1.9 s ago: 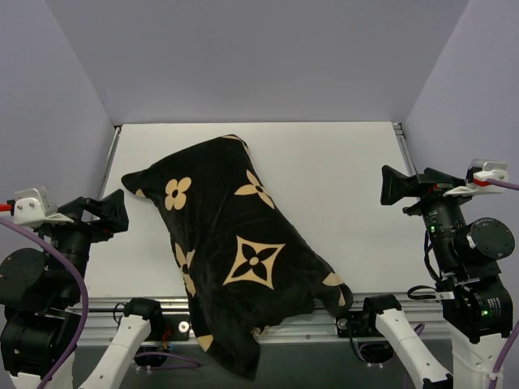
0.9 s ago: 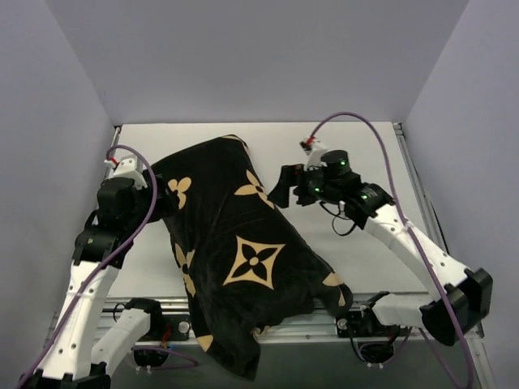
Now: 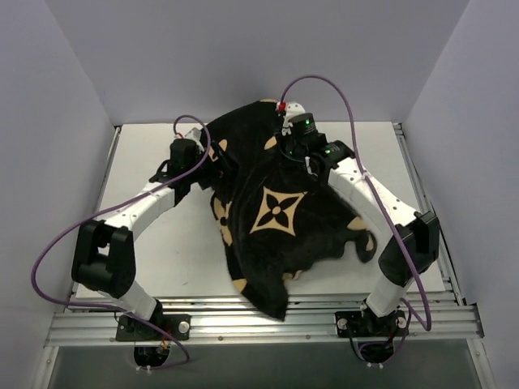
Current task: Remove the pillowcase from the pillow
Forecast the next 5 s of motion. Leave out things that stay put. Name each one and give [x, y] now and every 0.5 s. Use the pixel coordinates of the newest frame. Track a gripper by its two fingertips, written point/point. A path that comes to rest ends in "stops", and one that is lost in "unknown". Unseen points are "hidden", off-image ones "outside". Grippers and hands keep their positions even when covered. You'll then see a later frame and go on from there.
black patterned pillowcase: [273, 203] [273, 193] [254, 209] [246, 216] [241, 220] [214, 205] [207, 200] [207, 200] [205, 200] [204, 199] [212, 203]
robot's left gripper: [223, 178]/[241, 166] [210, 202]/[228, 189] [142, 229]/[164, 214] [146, 232]/[173, 221] [187, 241]/[202, 230] [162, 182]/[178, 168] [202, 185]/[228, 185] [225, 193]/[252, 199] [218, 197]/[246, 200] [197, 199]/[225, 195] [192, 203]/[217, 196]
robot's right gripper: [276, 155]/[276, 155] [248, 194]/[249, 194] [211, 259]/[221, 248] [218, 236]/[239, 219] [280, 220]/[302, 216] [236, 195]/[256, 189] [287, 195]/[309, 192] [270, 227]/[288, 220] [268, 227]/[278, 222] [285, 220]/[285, 220] [310, 244]/[310, 244]

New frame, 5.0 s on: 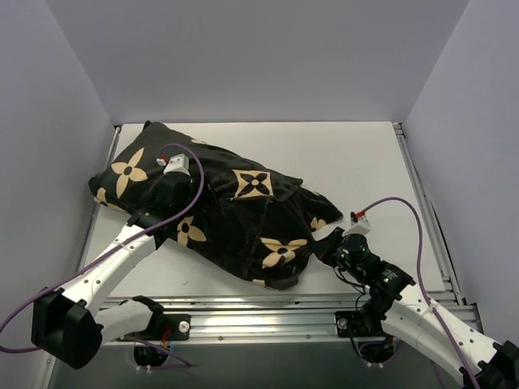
robot's left gripper: [191, 203]/[217, 196] [191, 203]/[216, 197] [192, 202]/[217, 196] [189, 201]/[213, 192] [197, 198]/[223, 193] [248, 180]/[274, 191] [251, 194]/[277, 206] [231, 197]/[259, 199] [234, 201]/[261, 209] [297, 186]/[311, 203] [295, 190]/[307, 208]
robot's right gripper: [311, 244]/[311, 244] [284, 218]/[300, 219] [267, 210]/[269, 210] [305, 231]/[305, 231] [299, 226]/[310, 229] [282, 201]/[298, 204] [288, 203]/[299, 205] [321, 215]/[321, 215] [316, 218]/[316, 218] [317, 211]/[317, 211] [318, 211]/[318, 211]

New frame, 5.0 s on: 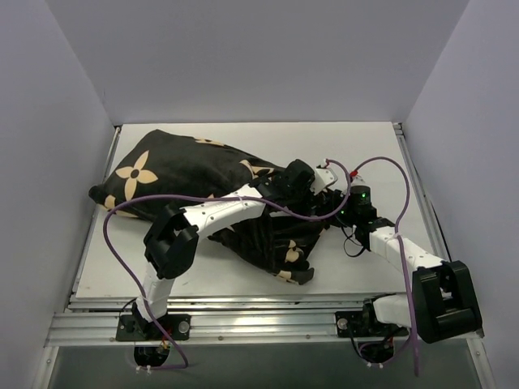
black patterned pillowcase: [211, 200] [211, 199] [208, 201] [204, 207] [196, 212] [197, 211] [199, 207] [199, 203] [195, 210] [192, 213] [201, 215]
white pillow: [208, 199] [208, 197] [205, 199] [201, 205] [197, 210] [199, 208] [198, 204] [199, 201] [199, 204] [202, 203] [211, 209]
robot's left gripper: [294, 189]/[307, 208] [287, 187]/[302, 207] [286, 196]/[286, 196] [278, 203]/[279, 203] [259, 211]/[259, 212] [271, 192]/[272, 192] [278, 180]/[279, 180] [276, 175]/[277, 176] [257, 149]/[257, 149] [253, 139]/[254, 139] [277, 140]/[281, 141]
robot's right gripper: [318, 211]/[318, 211] [317, 209]/[317, 209] [315, 208]/[315, 208] [311, 180]/[311, 180] [310, 193]/[310, 193] [315, 196]/[323, 199] [282, 209]/[297, 212] [289, 221]/[289, 221] [303, 241]/[303, 241] [300, 243]/[300, 243] [287, 239]/[299, 240]

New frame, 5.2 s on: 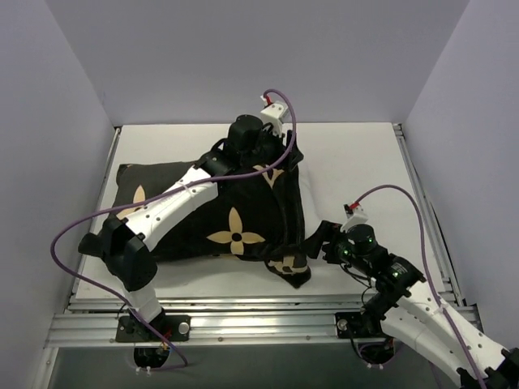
black patterned pillowcase: [206, 216] [207, 215] [212, 203] [219, 183] [217, 180] [216, 178] [218, 173] [227, 168] [234, 172] [231, 175] [217, 177]
white pillow: [216, 211] [218, 211] [222, 202] [227, 184] [225, 182] [225, 180] [232, 179] [248, 183] [255, 193] [252, 198] [238, 199]
robot's left gripper: [284, 146]/[302, 155] [199, 185]/[228, 183] [185, 198]/[211, 190] [211, 169]/[237, 167] [234, 225]/[258, 232] [238, 240]/[263, 246] [240, 227]/[241, 227] [212, 210]/[212, 210] [219, 208]/[244, 211] [264, 165]/[286, 175] [220, 181]/[243, 187]
robot's right gripper: [302, 243]/[320, 245] [303, 218]/[326, 223] [296, 210]/[313, 215] [278, 218]/[295, 220] [275, 220]/[286, 222] [278, 216]/[279, 216] [280, 209]/[280, 209] [296, 222]/[296, 222] [297, 240]/[314, 239] [309, 211]/[329, 216] [280, 211]/[299, 211]

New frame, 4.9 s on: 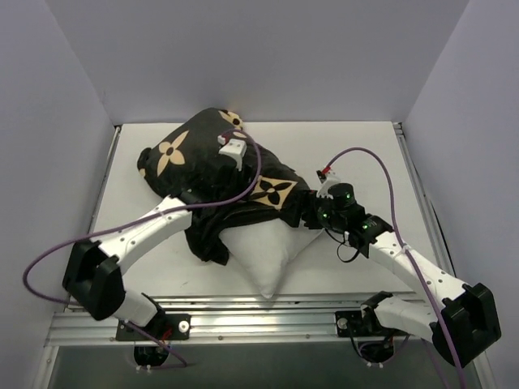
black patterned pillowcase: [220, 176] [208, 179] [208, 179] [207, 179] [198, 175] [179, 170] [160, 169] [163, 169] [162, 169] [163, 169] [181, 178]
white pillow: [239, 199] [234, 199] [234, 199] [232, 198] [222, 193] [204, 186] [188, 180] [189, 182] [188, 182] [191, 185] [219, 201]
robot's left gripper: [228, 182]/[250, 187] [260, 150]/[284, 167] [288, 176]/[303, 194] [294, 183]/[294, 183] [284, 178]/[284, 178] [232, 143]/[232, 143] [236, 145]/[237, 145] [248, 151]/[248, 151] [248, 151]/[248, 151] [244, 151]/[244, 151] [220, 131]/[221, 131]
robot's right gripper: [283, 215]/[301, 215] [308, 195]/[333, 199] [315, 206]/[339, 215] [293, 208]/[311, 213] [287, 208]/[287, 208] [305, 199]/[305, 199] [296, 210]/[314, 207] [270, 191]/[288, 194] [250, 180]/[260, 181] [252, 189]/[252, 189] [279, 198]/[279, 197]

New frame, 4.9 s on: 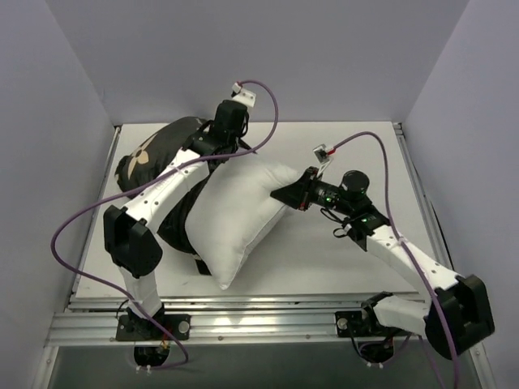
black patterned pillowcase: [178, 177] [195, 186] [201, 188] [206, 190] [206, 190] [206, 189] [207, 187] [218, 184] [233, 180] [234, 186] [234, 186]
white pillow: [214, 198] [239, 214] [248, 215] [255, 215] [255, 215] [255, 216] [258, 216] [270, 218] [280, 227] [283, 230] [283, 230]
robot's left gripper: [224, 133]/[224, 133] [226, 143]/[227, 143] [227, 142]/[253, 147] [201, 180]/[229, 184] [201, 224]/[226, 228] [213, 232]/[229, 233] [215, 222]/[216, 222] [195, 198]/[195, 198] [195, 191]/[218, 184] [194, 200]/[220, 199] [253, 150]/[277, 159]
robot's right gripper: [272, 193]/[272, 193] [304, 211]/[305, 211] [314, 217]/[327, 218] [306, 195]/[334, 192] [253, 240]/[279, 223] [258, 243]/[272, 233] [273, 229]/[273, 228] [304, 216]/[304, 216] [299, 222]/[304, 220] [276, 217]/[303, 205] [294, 190]/[319, 188]

